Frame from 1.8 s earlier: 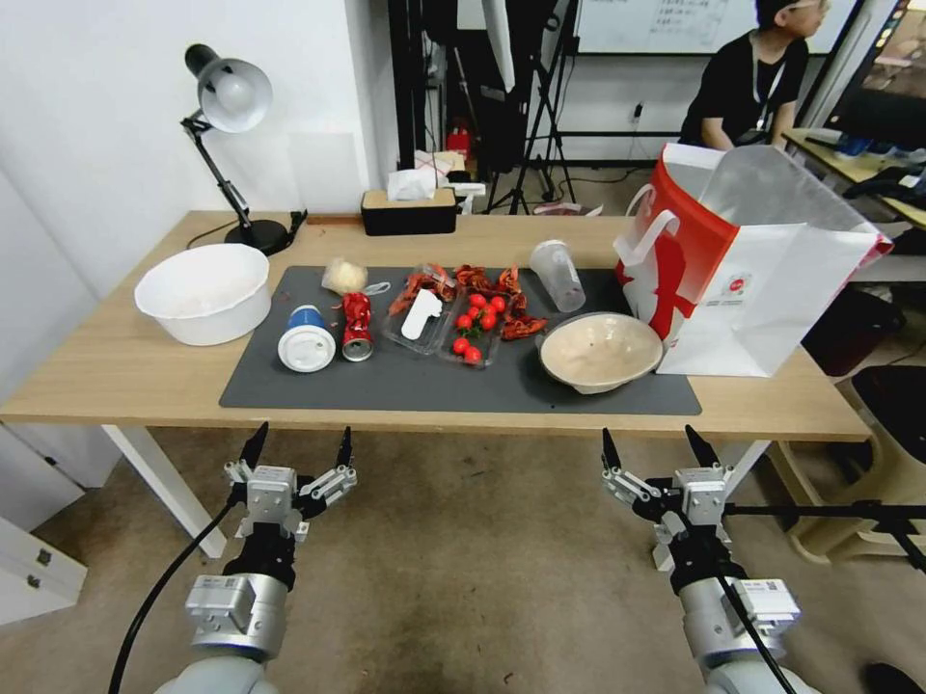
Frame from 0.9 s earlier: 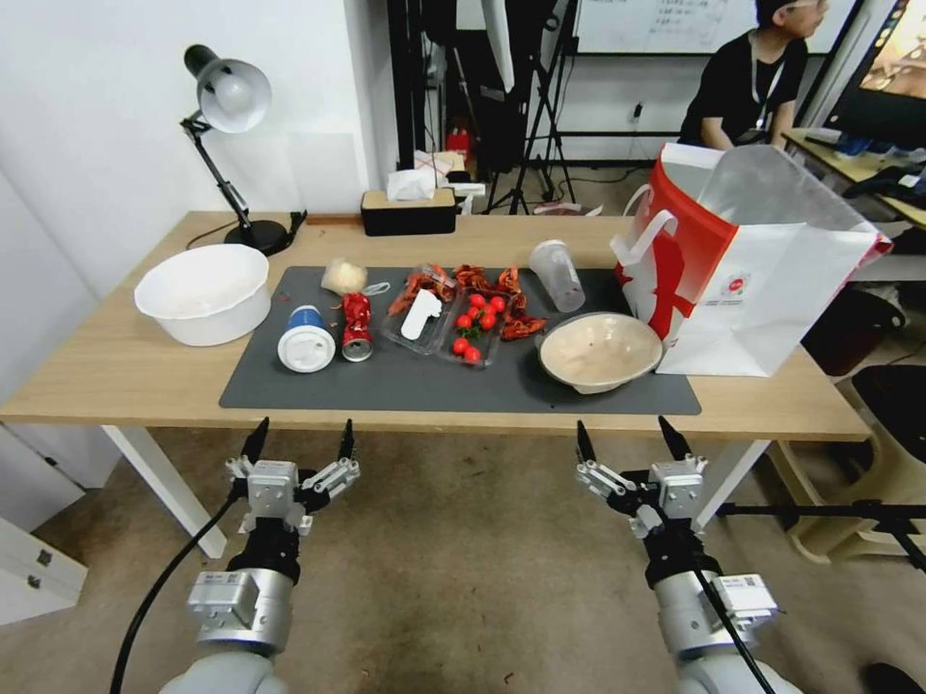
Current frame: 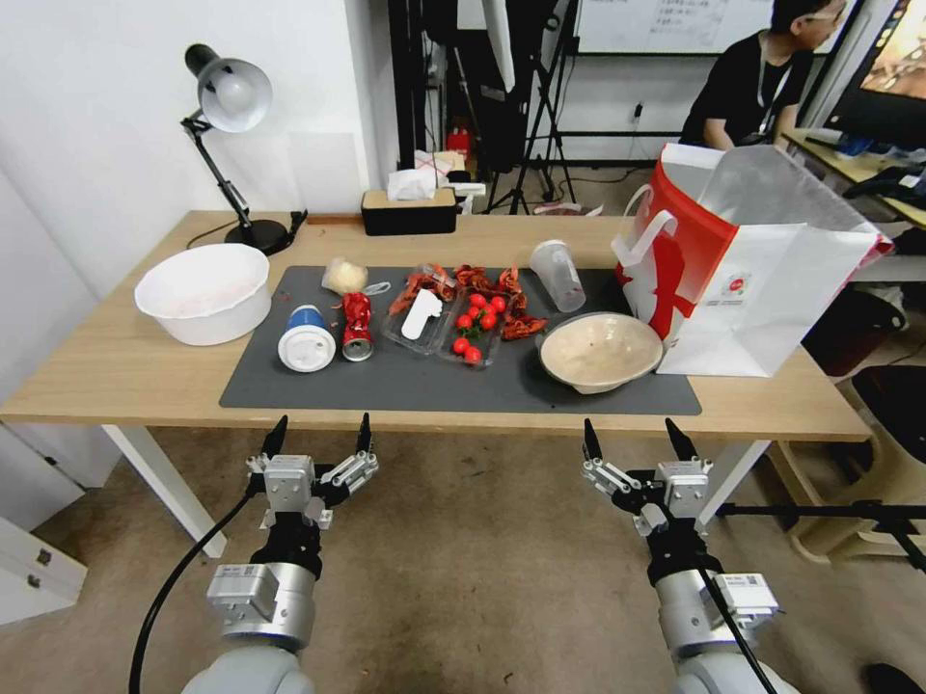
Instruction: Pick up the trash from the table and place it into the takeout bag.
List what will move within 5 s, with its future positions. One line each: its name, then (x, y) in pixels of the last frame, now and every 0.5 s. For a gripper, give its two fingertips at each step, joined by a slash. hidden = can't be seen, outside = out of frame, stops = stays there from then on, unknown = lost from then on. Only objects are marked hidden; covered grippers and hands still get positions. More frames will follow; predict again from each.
beige disposable bowl: (600, 351) (600, 351) (600, 351) (600, 351) (600, 351) (598, 349) (586, 342) (614, 274) hidden hidden hidden
robot's left gripper: (289, 419)/(367, 417) (278, 420)/(355, 423) (280, 423)/(356, 427) (281, 429)/(355, 433) (291, 429)/(363, 434) (290, 431)/(361, 435) (290, 431)/(362, 435) (289, 430)/(361, 434) (285, 431)/(358, 434) stops
robot's right gripper: (665, 421)/(587, 421) (666, 426)/(599, 414) (658, 426)/(605, 400) (632, 412)/(598, 374) (619, 396)/(595, 350) (603, 383)/(592, 361) (603, 379)/(603, 379) (633, 335)/(633, 335) (752, 194)/(751, 194) (836, 155)/(816, 153) (826, 168)/(763, 160)

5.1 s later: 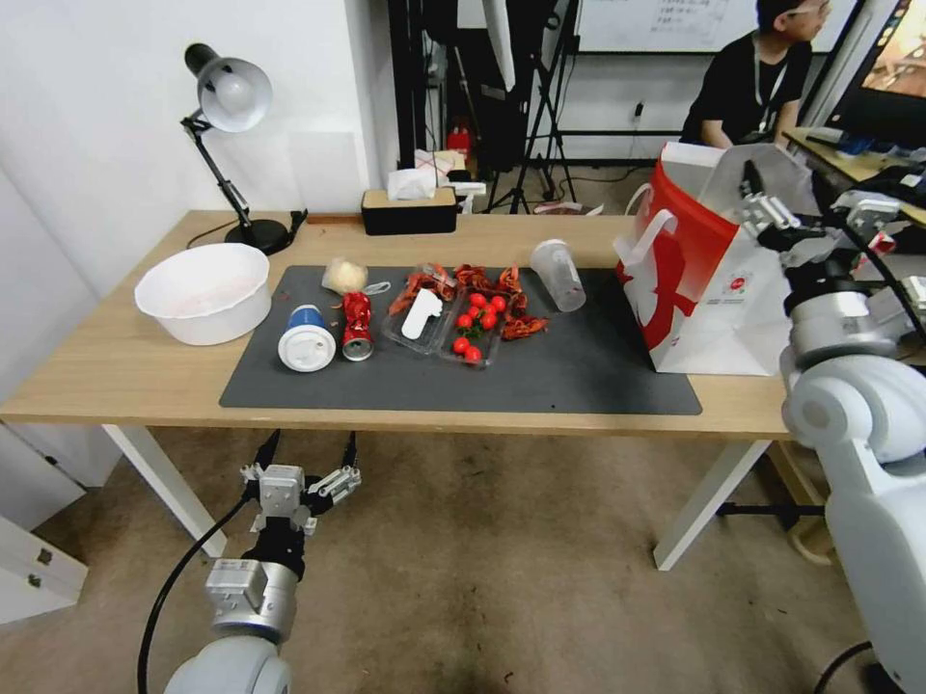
robot's right gripper: (815, 174)/(748, 164) (749, 269)/(672, 263) (716, 383)/(639, 385) (711, 434)/(636, 434) (692, 451)/(621, 449) (674, 437)/(604, 437) (636, 382)/(569, 389) (602, 328)/(538, 337) (594, 296)/(534, 302) (585, 287)/(528, 294) (584, 273)/(529, 280)

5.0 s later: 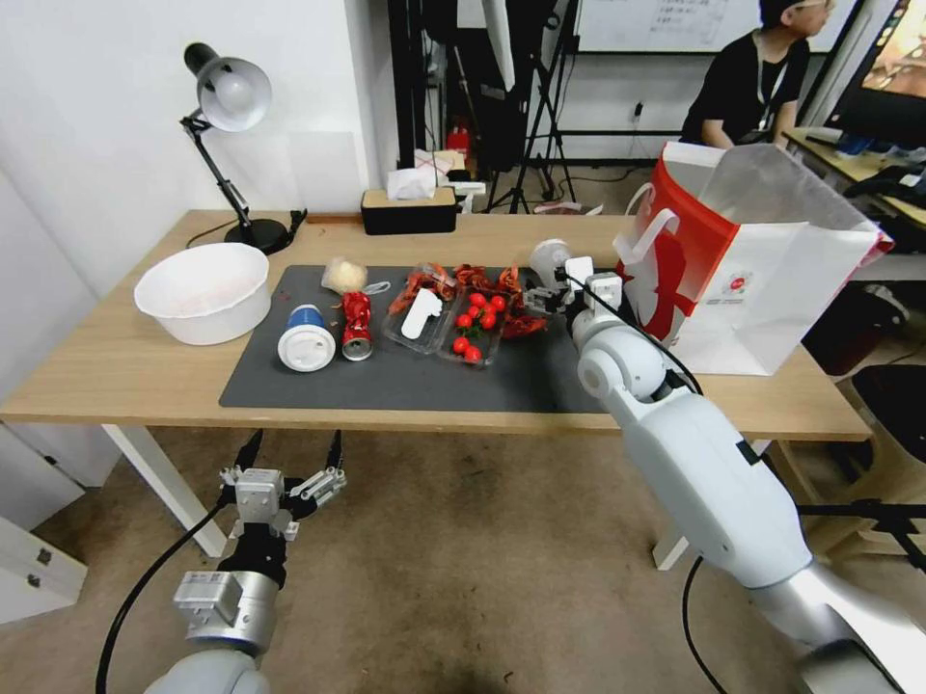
clear plastic cup: (557, 275) (557, 275) (557, 275) (557, 275) (560, 271) (563, 267) (569, 264) (604, 227) (701, 145) (767, 143) hidden
robot's right gripper: (584, 273)/(529, 280) (587, 278)/(535, 284) (590, 274)/(540, 280) (588, 289)/(539, 295) (581, 291)/(543, 295) (576, 292)/(551, 295) (584, 276)/(557, 281) (620, 267)/(589, 276) (746, 147)/(704, 149) (814, 155)/(754, 151) (805, 171)/(724, 167)

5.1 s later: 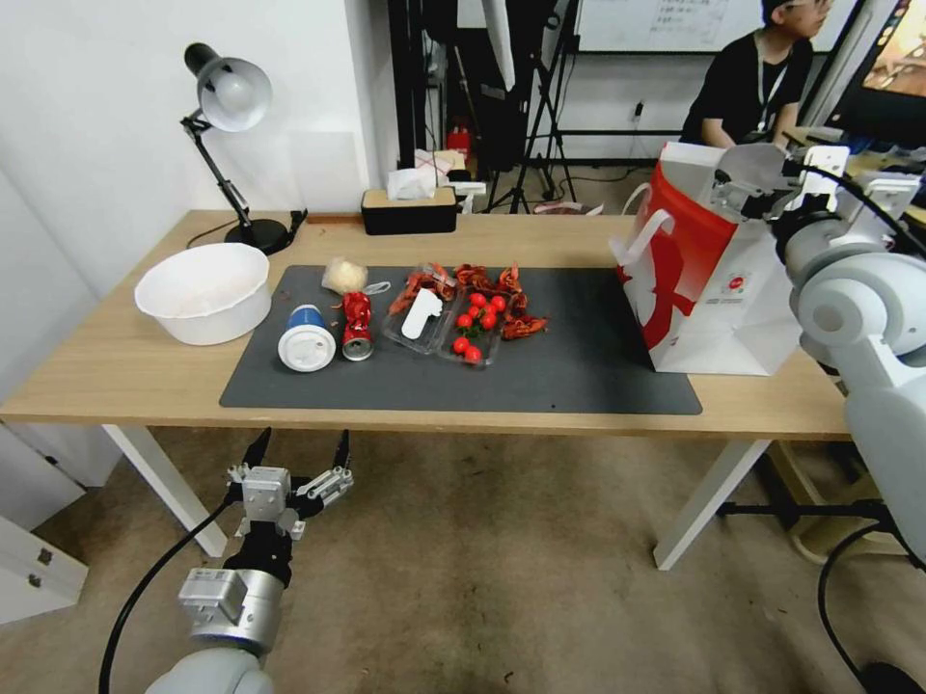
robot's left gripper: (272, 431)/(346, 433) (270, 430)/(345, 431) (272, 428)/(345, 429) (274, 428)/(347, 430) (274, 428)/(347, 429) (268, 415)/(340, 415) (258, 384)/(330, 385) (256, 315)/(324, 317) (280, 314)/(338, 306) (271, 330)/(330, 322) (273, 344)/(329, 334)
robot's right gripper: (801, 172)/(720, 168) (736, 187)/(661, 182) (723, 272)/(646, 277) (727, 372)/(653, 372) (711, 439)/(641, 435) (705, 450)/(636, 447) (702, 450)/(633, 448) (695, 447)/(626, 448) (689, 452)/(621, 454) stops

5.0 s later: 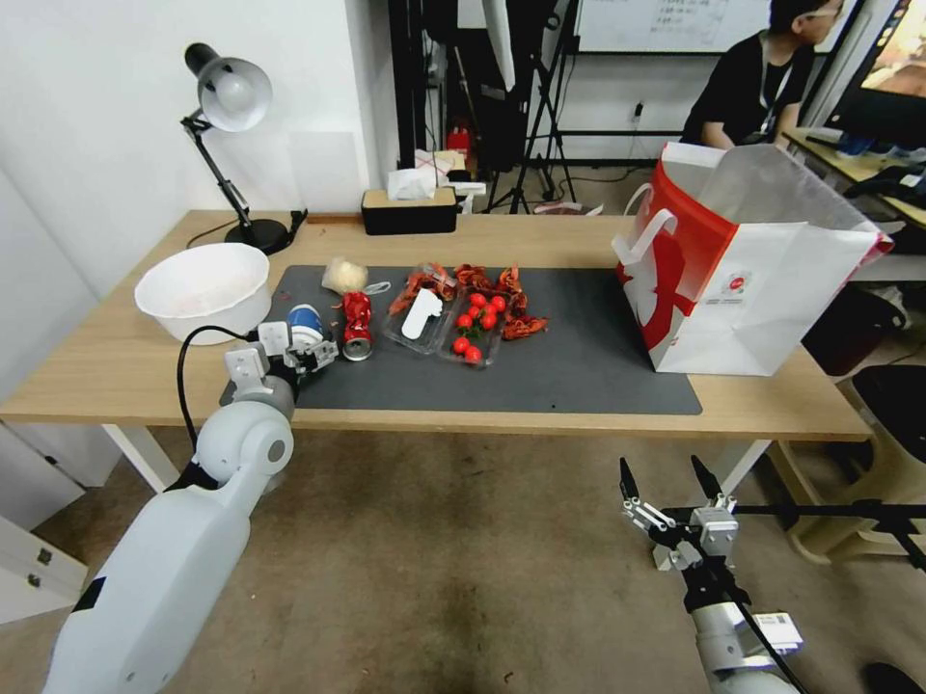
blue paper cup with white lid: (305, 337) (293, 334) (295, 299) (389, 217) (535, 154) (628, 138) (685, 154) (742, 170) hidden hidden hidden
robot's left gripper: (273, 344)/(329, 334) (277, 349)/(316, 342) (269, 339)/(308, 334) (331, 249)/(371, 259) (510, 159)/(545, 180) (660, 124)/(692, 158) (754, 121)/(782, 164) (744, 162)/(767, 204) (732, 149)/(769, 213) (728, 144)/(767, 207) (704, 136)/(752, 191)

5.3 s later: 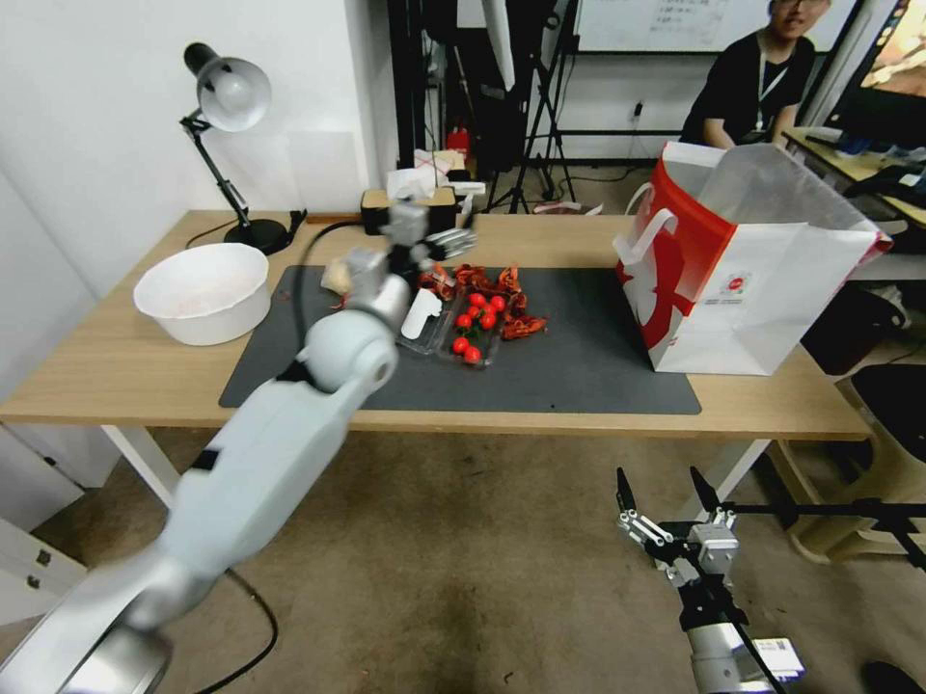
robot's left gripper: (684, 134)/(737, 182) (540, 152)/(601, 158) (381, 223)/(442, 232) (292, 318)/(357, 323) (263, 365)/(331, 367) (268, 360)/(335, 361) (289, 346)/(352, 346) (309, 331)/(368, 328) (312, 334)/(368, 331) (313, 334)/(363, 331) (324, 336)/(353, 334)

